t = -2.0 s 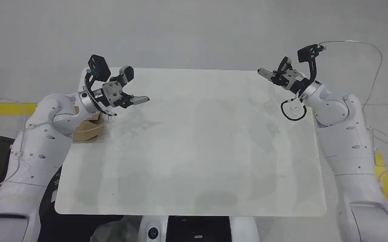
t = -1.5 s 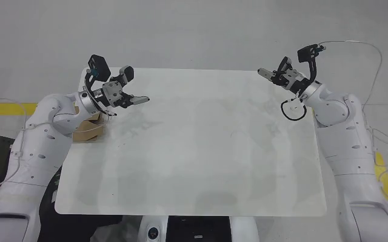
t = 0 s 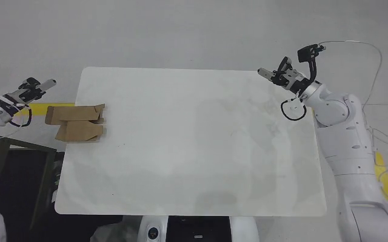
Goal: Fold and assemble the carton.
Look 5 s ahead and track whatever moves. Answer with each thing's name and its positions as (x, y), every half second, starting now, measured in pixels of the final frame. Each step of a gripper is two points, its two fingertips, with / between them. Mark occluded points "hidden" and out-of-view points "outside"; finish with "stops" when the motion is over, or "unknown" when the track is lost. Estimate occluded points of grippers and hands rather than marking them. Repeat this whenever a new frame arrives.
brown cardboard carton: (78, 122) (78, 122) (78, 122) (80, 121) (87, 105) (107, 76) (144, 67) (185, 73) (202, 94) (204, 110) (203, 115)
robot's left gripper: (39, 83)/(54, 81) (22, 104)/(45, 99) (35, 114)/(60, 110) (49, 114)/(59, 112) (53, 95)/(53, 95) (71, 57)/(71, 57) (115, 43)/(115, 43) (160, 48)/(160, 49) (179, 77)/(179, 77) (184, 89)/(184, 89) (181, 93)/(181, 93)
robot's right gripper: (258, 72)/(278, 61) (258, 72)/(278, 61) (258, 72)/(278, 61) (258, 72)/(278, 61) (258, 72)/(278, 61) (258, 72)/(278, 61) (258, 72)/(278, 61) (258, 72)/(278, 61) (258, 72)/(278, 61) (251, 85)/(266, 72) (237, 110)/(241, 94)

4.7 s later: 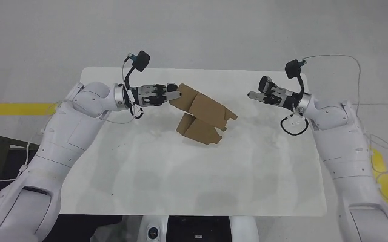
brown cardboard carton: (202, 114) (203, 115) (205, 116) (205, 116) (205, 111) (207, 96) (203, 80) (193, 77) (193, 88) (198, 106) (202, 121)
robot's left gripper: (182, 93)/(182, 93) (182, 95)/(182, 95) (183, 95)/(183, 96) (183, 95)/(183, 95) (175, 81)/(173, 98) (169, 83)/(168, 103) (177, 88)/(177, 106) (180, 89)/(182, 97) (186, 90)/(186, 90) (184, 102)/(184, 102) (192, 133)/(192, 133)
robot's right gripper: (249, 96)/(257, 82) (230, 119)/(232, 101) (228, 133)/(225, 111) (224, 121)/(223, 118) (226, 117)/(226, 117) (230, 102)/(230, 102) (223, 87)/(223, 87) (214, 87)/(213, 87) (212, 85)/(212, 85) (232, 92)/(226, 90) (221, 115)/(218, 104)

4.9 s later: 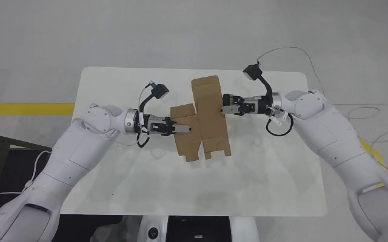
brown cardboard carton: (202, 120) (201, 122) (201, 123) (201, 120) (204, 96) (204, 81) (202, 80) (201, 84) (198, 92) (197, 106) (199, 117)
robot's left gripper: (192, 129)/(192, 129) (190, 134)/(190, 134) (191, 134)/(191, 134) (188, 120)/(186, 124) (172, 92)/(168, 92) (176, 93)/(174, 90) (178, 90)/(176, 84) (180, 87)/(180, 87) (175, 93)/(175, 93) (174, 106)/(174, 106) (175, 110)/(175, 110)
robot's right gripper: (223, 111)/(220, 102) (219, 124)/(215, 109) (211, 121)/(209, 115) (211, 113)/(211, 113) (218, 82)/(218, 82) (216, 73)/(216, 73) (213, 75)/(213, 75) (215, 74)/(215, 74) (238, 84)/(235, 86) (233, 103)/(232, 100) (234, 105)/(232, 101)

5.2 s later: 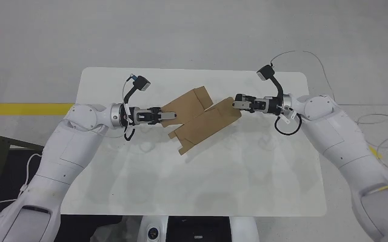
brown cardboard carton: (200, 119) (201, 122) (202, 125) (201, 126) (201, 127) (201, 127) (203, 122) (204, 118) (205, 117) stops
robot's left gripper: (177, 115)/(177, 115) (178, 115)/(178, 115) (180, 121)/(180, 121) (180, 122)/(180, 122) (180, 122)/(180, 122) (179, 121)/(179, 122) (172, 112)/(168, 112) (177, 110)/(170, 107) (179, 108)/(170, 105) (179, 107)/(171, 103) (181, 108)/(176, 104)
robot's right gripper: (234, 105)/(232, 101) (231, 111)/(229, 107) (230, 116)/(225, 114) (227, 121)/(220, 119) (220, 129)/(217, 125) (217, 129)/(217, 129) (220, 124)/(220, 124) (221, 120)/(221, 120) (221, 119)/(221, 119) stops

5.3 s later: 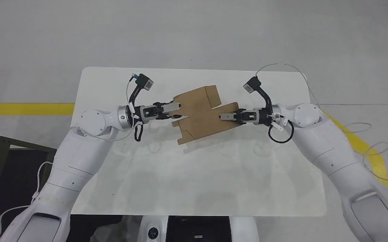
brown cardboard carton: (203, 114) (202, 116) (199, 115) (195, 114) (198, 120) (201, 123) (204, 123) (205, 122) (205, 124) stops
robot's left gripper: (182, 109)/(179, 105) (183, 111)/(183, 110) (182, 111)/(182, 111) (179, 109)/(179, 109) (182, 115)/(182, 115) (186, 118)/(186, 118) (187, 118)/(187, 119) (188, 120)/(188, 120) (189, 121)/(189, 121) (188, 123)/(188, 123) (184, 117)/(177, 117)
robot's right gripper: (219, 117)/(219, 117) (217, 118)/(217, 118) (217, 118)/(217, 118) (232, 110)/(232, 108) (229, 109)/(219, 104) (219, 116)/(209, 111) (214, 116)/(206, 114) (209, 115)/(203, 114) (201, 119)/(199, 118) (199, 120)/(199, 120) (200, 121)/(200, 121)

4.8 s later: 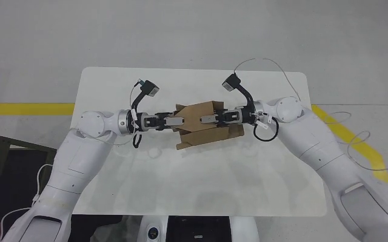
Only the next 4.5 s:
brown cardboard carton: (206, 125) (207, 126) (206, 124) (207, 122) (207, 120) (208, 119) (203, 127) (200, 134) (203, 128) (208, 120)
robot's left gripper: (186, 120)/(183, 121) (186, 114)/(173, 112) (191, 113)/(176, 109) (194, 114)/(185, 115) (193, 109)/(184, 111) (183, 107)/(174, 106) (180, 107)/(174, 105) (186, 110)/(178, 108) (182, 106)/(174, 104) (184, 108)/(177, 107)
robot's right gripper: (200, 120)/(200, 120) (200, 122)/(200, 122) (199, 119)/(199, 119) (195, 119)/(195, 119) (195, 120)/(195, 119) (201, 115)/(201, 115) (195, 126)/(195, 126) (191, 131)/(191, 131) (196, 123)/(196, 123) (202, 113)/(201, 113)

